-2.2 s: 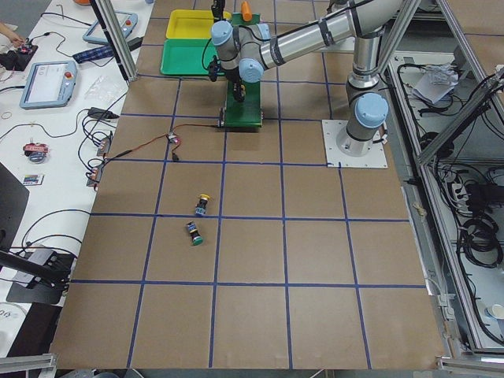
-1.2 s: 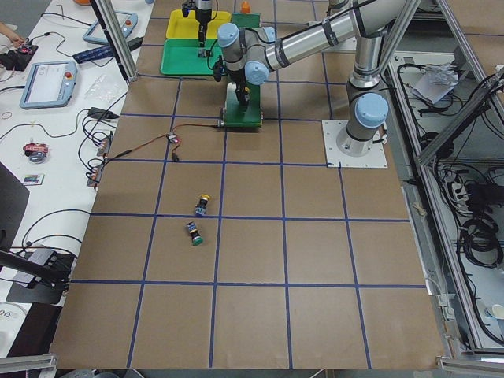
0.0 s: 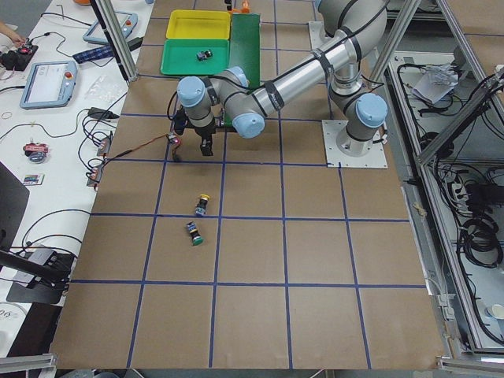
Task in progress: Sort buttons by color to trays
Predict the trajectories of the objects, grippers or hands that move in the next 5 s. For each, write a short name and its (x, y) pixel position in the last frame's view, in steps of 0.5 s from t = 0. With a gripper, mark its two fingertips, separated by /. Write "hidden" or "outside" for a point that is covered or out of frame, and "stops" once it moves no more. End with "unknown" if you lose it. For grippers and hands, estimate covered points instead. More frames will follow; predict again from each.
yellow push button: hidden (244, 84) (244, 82) (245, 79) (245, 76) (245, 72) (245, 69) (246, 66) hidden hidden hidden
yellow push button: (202, 205) (202, 205) (202, 205) (202, 205) (202, 205) (202, 205) (211, 181) (222, 149) (233, 122) (243, 102) (242, 102)
robot's left gripper: (211, 154)/(214, 134) (198, 186)/(202, 165) (196, 203)/(201, 182) (197, 209)/(202, 188) (200, 213)/(204, 192) (200, 215)/(205, 194) (202, 209)/(206, 191) (216, 167)/(218, 151) (236, 124)/(234, 110) (244, 112)/(242, 99) (242, 112)/(241, 99)
robot's right gripper: (231, 11)/(233, 0) (231, 10)/outside (232, 10)/outside (232, 11)/outside (233, 13)/(236, 1) (230, 13)/(240, 3) (229, 17)/(243, 10) (230, 31)/(246, 26) (235, 40)/(252, 35) (235, 51)/(252, 47) (238, 55)/(255, 51)

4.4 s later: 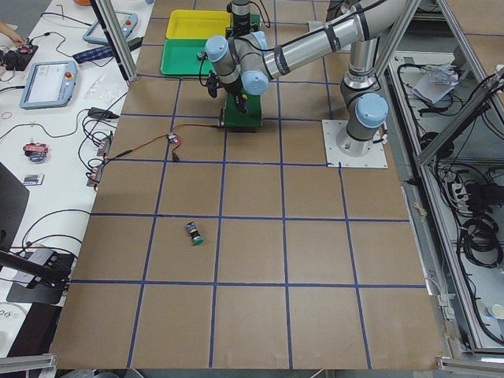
yellow push button: hidden hidden hidden hidden hidden hidden (221, 16) (210, 9) (208, 15) (208, 24) (208, 25)
yellow push button: (243, 102) (242, 102) (242, 101) (242, 100) (241, 97) (240, 93) (240, 90) (241, 88) (241, 85) (242, 81) hidden
green push button: (194, 234) (194, 234) (194, 234) (194, 234) (194, 234) (194, 234) (194, 234) (194, 234) (194, 234) (194, 234) (203, 202)
robot's left gripper: (244, 112)/(242, 99) (242, 112)/(241, 99) (239, 111)/(239, 96) (238, 110)/(236, 94) (228, 131)/(227, 113) (215, 176)/(216, 155) (201, 217)/(204, 194) (183, 232)/(193, 211) (184, 243)/(199, 224) (188, 241)/(202, 224) (198, 224)/(204, 218)
robot's right gripper: (235, 49)/(252, 46) (238, 54)/(255, 51) (239, 57)/(256, 53) (240, 58)/(255, 55) (240, 53)/(248, 51) (232, 36)/(239, 34) (219, 9)/(225, 5) (209, 8)/(213, 4) (206, 18)/(209, 14) (209, 12)/(212, 4) outside

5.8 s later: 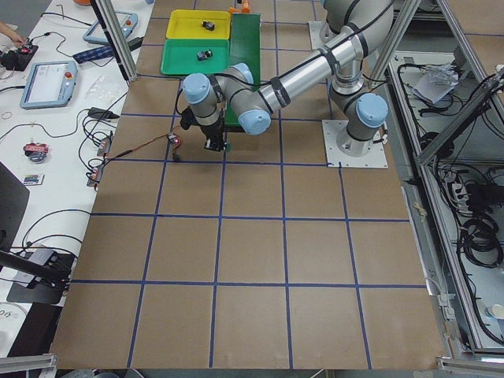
yellow push button: hidden hidden hidden hidden hidden hidden hidden (242, 55) (242, 52) (227, 31) (216, 24)
green push button: (220, 146) (229, 115) (235, 108) (240, 104) (245, 100) (245, 97) (245, 94) (245, 91) (246, 88) (246, 85) (246, 81)
robot's left gripper: (218, 152)/(221, 145) (230, 118)/(231, 112) (238, 106)/(238, 101) (244, 107)/(244, 101) (240, 109)/(240, 96) (234, 100)/(235, 84) (234, 86)/(235, 71) (232, 63)/(233, 48) (233, 54)/(233, 40) stops
robot's right gripper: (241, 4)/outside (240, 9)/(252, 2) (234, 14)/(248, 8) (237, 24)/(252, 17) (233, 37)/(249, 31) (228, 49)/(245, 45) (231, 57)/(248, 53) (234, 59)/(250, 54) (238, 56)/(245, 54) (230, 45)/(237, 43) (217, 24)/(222, 21)

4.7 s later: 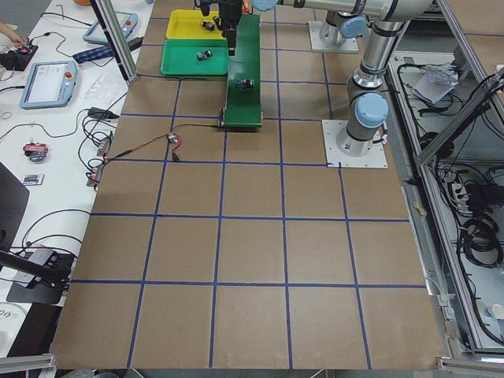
yellow push button: (222, 24) (213, 25) (204, 26) (200, 29) stops
green push button: (246, 83) (246, 80) (246, 77) (246, 74) (247, 71) (247, 68) (247, 65) (247, 62) (247, 60) (247, 57) (247, 54)
robot's right gripper: (225, 38)/(232, 36) (212, 21)/(217, 18) (200, 29)/(203, 26) (199, 25)/(204, 18) (205, 6)/outside outside (233, 1)/outside (238, 9)/outside (237, 26)/(238, 15) (237, 45)/(236, 35) (237, 53)/(237, 43)

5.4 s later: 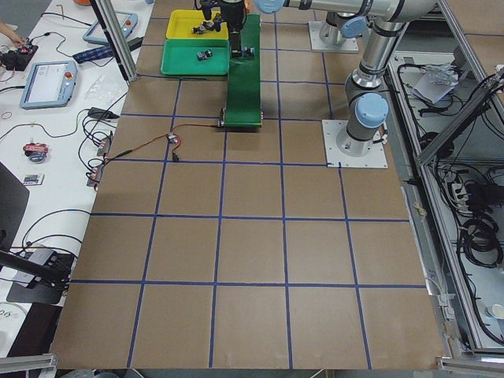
green push button: (247, 52) (247, 49) (236, 44) (219, 37) (204, 32) (201, 41) (198, 48) stops
robot's right gripper: (241, 57)/(240, 48) (245, 56)/(245, 52) (240, 49)/(240, 45) (218, 40)/(217, 35) (201, 37)/(201, 32) (198, 42)/(198, 38) (199, 38)/(200, 27) (217, 19)/(218, 8) outside outside outside

